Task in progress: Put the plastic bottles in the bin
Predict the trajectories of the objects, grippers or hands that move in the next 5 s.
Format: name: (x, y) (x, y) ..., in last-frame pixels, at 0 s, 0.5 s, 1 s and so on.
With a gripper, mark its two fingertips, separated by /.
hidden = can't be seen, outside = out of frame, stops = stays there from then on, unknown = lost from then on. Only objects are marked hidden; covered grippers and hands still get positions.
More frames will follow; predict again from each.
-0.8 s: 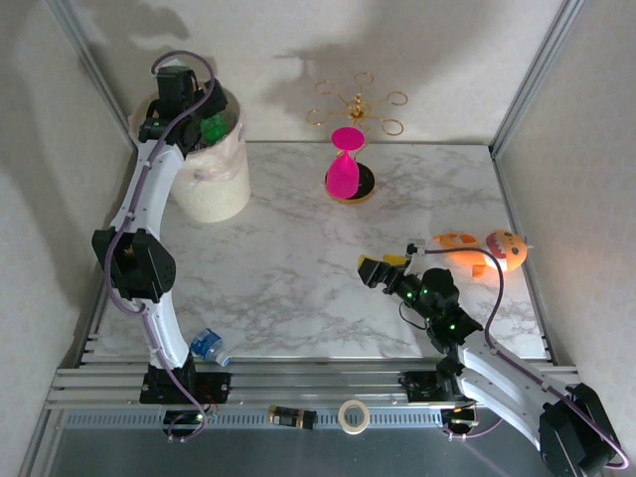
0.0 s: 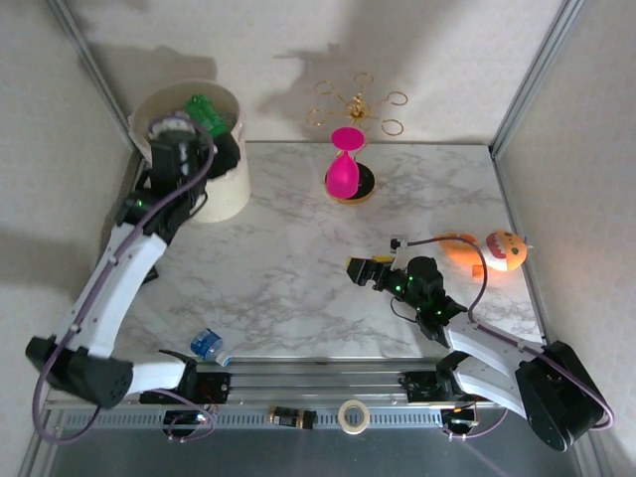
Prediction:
clear bottle with blue label: (207, 345) (207, 345) (207, 345) (206, 344) (218, 334) (223, 317) (227, 304) (230, 302) (229, 271) (222, 201) (212, 124)
green plastic bottle: (206, 118) (206, 118) (206, 118) (206, 118) (206, 118) (206, 118) (206, 118) (206, 118) (202, 123) (197, 131) hidden
robot's left gripper: (187, 157)/(225, 140) (164, 256)/(193, 227) (177, 311)/(205, 283) (170, 321)/(200, 296) (193, 289)/(220, 263) (191, 302)/(217, 273) (200, 310)/(223, 281) (209, 312)/(221, 295) (218, 259)/(223, 251) (209, 183)/(216, 175) (185, 100)/(195, 93)

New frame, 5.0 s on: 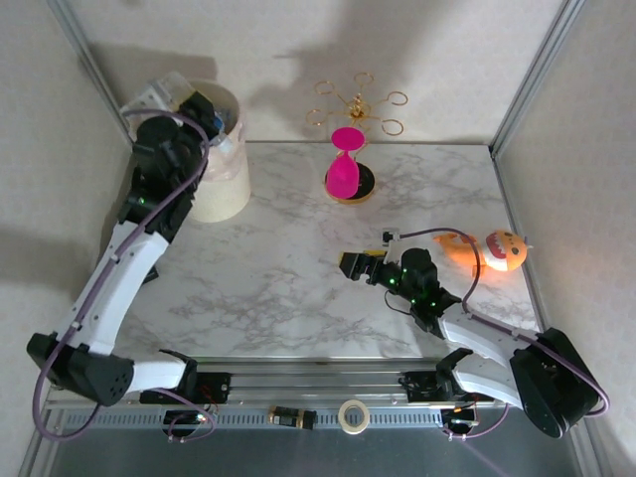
clear bottle with blue label: (212, 124) (214, 97) (199, 118) (201, 123) hidden hidden hidden hidden (192, 137) stops
robot's left gripper: (186, 101)/(196, 94) (199, 71)/(209, 65) (189, 102)/(197, 95) (179, 106)/(206, 82) (142, 97)/(171, 71) (185, 117)/(210, 101) (214, 99)/(239, 85) (197, 113)/(223, 95) (178, 102)/(205, 84) (175, 192)/(205, 180) (148, 246)/(178, 225)
robot's right gripper: (341, 255)/(362, 254) (347, 252)/(369, 251) (353, 255)/(376, 255) (352, 256)/(376, 256) (363, 241)/(393, 244) (391, 224)/(426, 229) (415, 224)/(450, 233) (414, 221)/(449, 224) (435, 222)/(470, 230) stops

